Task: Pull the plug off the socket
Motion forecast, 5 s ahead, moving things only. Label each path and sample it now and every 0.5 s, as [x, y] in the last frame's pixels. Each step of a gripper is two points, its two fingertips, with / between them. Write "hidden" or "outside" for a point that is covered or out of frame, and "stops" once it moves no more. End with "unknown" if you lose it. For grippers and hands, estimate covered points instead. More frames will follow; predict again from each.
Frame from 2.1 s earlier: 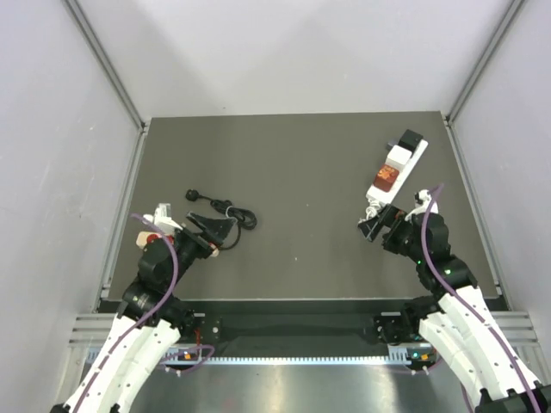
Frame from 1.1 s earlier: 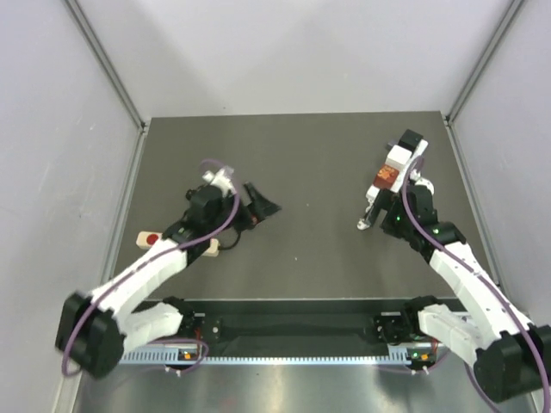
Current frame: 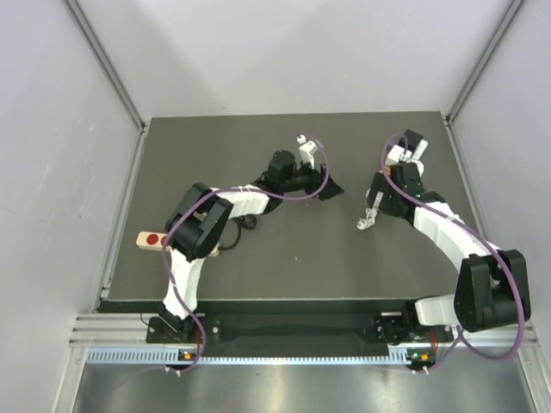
white power strip: [397, 171] [397, 171] [397, 171] [397, 172] [396, 174] [390, 188] stops
red cube plug: [386, 178] [386, 178] [386, 178] [385, 179] [385, 181] [377, 196] stops
white cube plug: [398, 158] [398, 158] [398, 158] [397, 159] [397, 160] [388, 174] [387, 176] [387, 176] hidden hidden hidden
black cube plug: [410, 141] [410, 141] [410, 141] [409, 142] [408, 143] [400, 156] hidden hidden hidden hidden hidden
small gray plug: [392, 145] [392, 145] [392, 145] [391, 145] [390, 147] [381, 160] [381, 161] hidden hidden hidden hidden
robot's left gripper: [332, 184]/[343, 190] [323, 183]/[331, 189] [324, 190]/[330, 193] [325, 189]/[330, 192] [332, 191]/[337, 194] [347, 200]/[350, 202] [362, 206]/[362, 206] [368, 211]/[368, 211] stops
robot's right gripper: [371, 203]/[399, 211] [369, 206]/[389, 211] [371, 206]/[387, 210] [369, 206]/[383, 210] [374, 212]/[376, 212] [358, 233]/[386, 241] [383, 178]/[415, 189] [369, 185]/[397, 196] [365, 191]/[391, 201] [365, 197]/[387, 205] [368, 197]/[385, 203]

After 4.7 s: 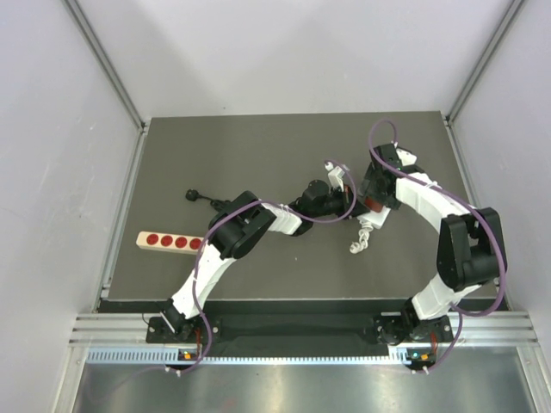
red cube plug: [376, 198] [377, 198] [378, 196] [379, 194] [404, 202] [436, 235] [448, 250] [451, 256] [454, 261] stops
robot's left gripper: [369, 210]/[369, 210] [371, 210]/[371, 210] [373, 210]/[373, 210] [376, 207]/[376, 207] [373, 210]/[373, 210] [347, 230]/[347, 230] [327, 251]/[327, 251] [330, 262]/[330, 262] [330, 264]/[330, 264] [330, 264]/[330, 264] [350, 249]/[350, 249]
robot's right gripper: [366, 196]/[386, 204] [368, 196]/[384, 202] [368, 195]/[384, 201] [373, 189]/[389, 196] [394, 193]/[411, 202] [439, 230]/[445, 247] [454, 249]/[447, 264] [454, 248]/[449, 263] [467, 249]/[465, 278] [461, 232]/[472, 261] [410, 199]/[438, 216]

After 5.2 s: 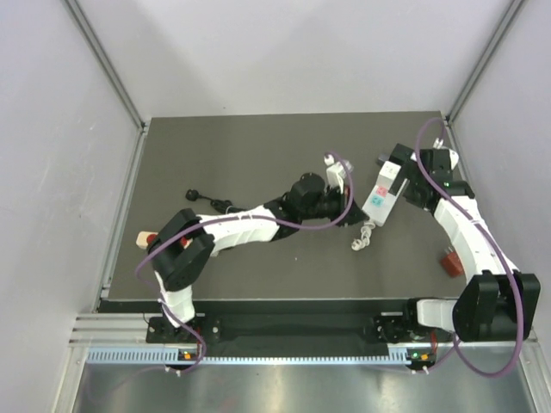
white cube plug: [390, 175] [390, 175] [390, 175] [390, 175] [390, 175] [390, 175] [390, 175] [390, 178] [390, 180] [392, 175] [411, 182]
robot's left gripper: [368, 218]/[368, 218] [382, 201]/[382, 201] [377, 209]/[377, 209] [378, 212]/[378, 212] [379, 212]/[379, 212] [380, 211]/[380, 211] [382, 210]/[382, 210] [384, 207]/[384, 207] [382, 196]/[382, 196] [385, 196]/[385, 196] [378, 202]/[378, 202]
robot's right gripper: [396, 191]/[425, 204] [388, 165]/[415, 179] [382, 166]/[410, 179] [377, 170]/[403, 181] [377, 171]/[401, 181] [377, 174]/[397, 182] [380, 175]/[396, 182] [381, 175]/[397, 182] [380, 180]/[396, 187] [381, 168]/[397, 175] [410, 178]/[427, 188]

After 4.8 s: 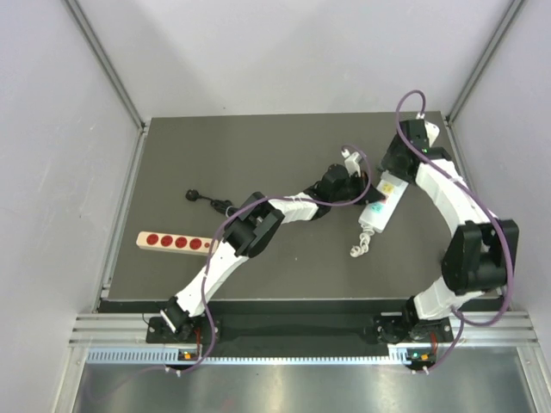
white cube plug: [394, 170] [429, 196] [440, 217] [447, 230] [454, 230] [457, 231] [455, 217] [458, 217] [456, 222] [455, 223] [460, 215]
robot's left gripper: [384, 198]/[384, 198] [371, 206]/[371, 206] [347, 228]/[347, 228] [332, 256]/[332, 256] [332, 258]/[332, 258] [335, 259]/[335, 259] [339, 258]/[339, 258] [339, 258]/[339, 258] [337, 259]/[337, 259] stops
robot's right gripper: [387, 168]/[404, 176] [430, 189]/[444, 203] [437, 210]/[445, 225] [445, 225]/[444, 241] [455, 224]/[452, 238] [457, 224]/[456, 239] [454, 211]/[454, 226] [457, 209]/[458, 225] [454, 215]/[457, 231] [458, 214]/[465, 237] [454, 210]/[466, 232]

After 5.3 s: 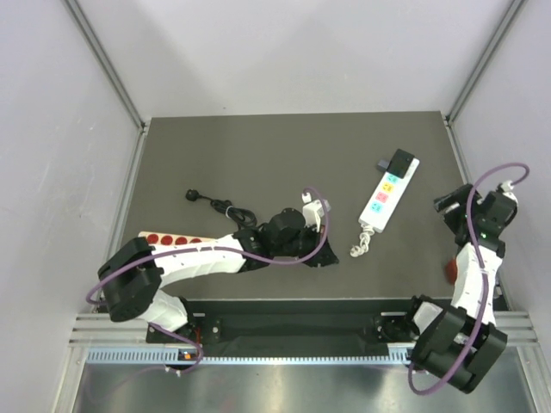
robot's left gripper: [338, 261]/[338, 261] [383, 223]/[383, 223] [381, 193]/[381, 193] [383, 203]/[383, 203] [386, 202]/[386, 202] [386, 202]/[386, 202] [386, 201]/[386, 201] [385, 198]/[385, 198] [388, 193]/[388, 193] stops
robot's right gripper: [436, 201]/[452, 220] [414, 192]/[435, 208] [410, 180]/[435, 197] [395, 145]/[419, 161] [387, 153]/[411, 166] [390, 155]/[412, 168] [394, 159]/[409, 168] [394, 159]/[409, 168] [394, 162]/[408, 171] [390, 163]/[405, 171] [385, 151]/[401, 158]

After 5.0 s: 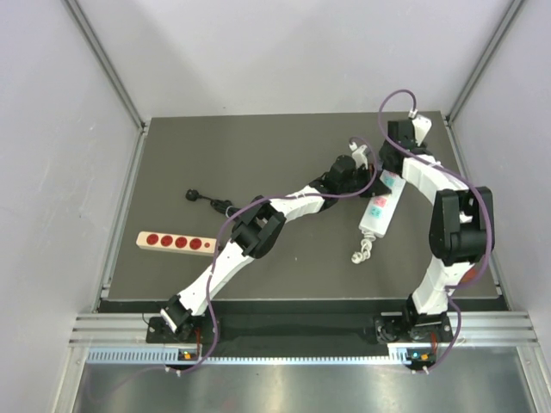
black cube plug: [394, 162] [396, 156] [409, 173] [427, 226] [434, 241] [436, 237] [438, 238] [441, 232] stops
robot's left gripper: [388, 192]/[388, 192] [388, 192]/[388, 192] [368, 203]/[368, 203] [340, 246]/[340, 246] [324, 256]/[324, 256] [324, 265]/[324, 265] [326, 268]/[326, 268] [328, 268]/[328, 268] [328, 268]/[328, 268] [325, 224]/[330, 224] [346, 187]/[353, 186]
robot's right gripper: [387, 156]/[403, 163] [391, 141]/[408, 149] [415, 159]/[429, 173] [430, 217]/[435, 235] [438, 234]/[436, 252] [440, 231]/[440, 248] [453, 222]/[459, 250] [445, 217]/[455, 244] [390, 200]/[412, 216] [372, 165]/[395, 180] [376, 170]/[401, 183]

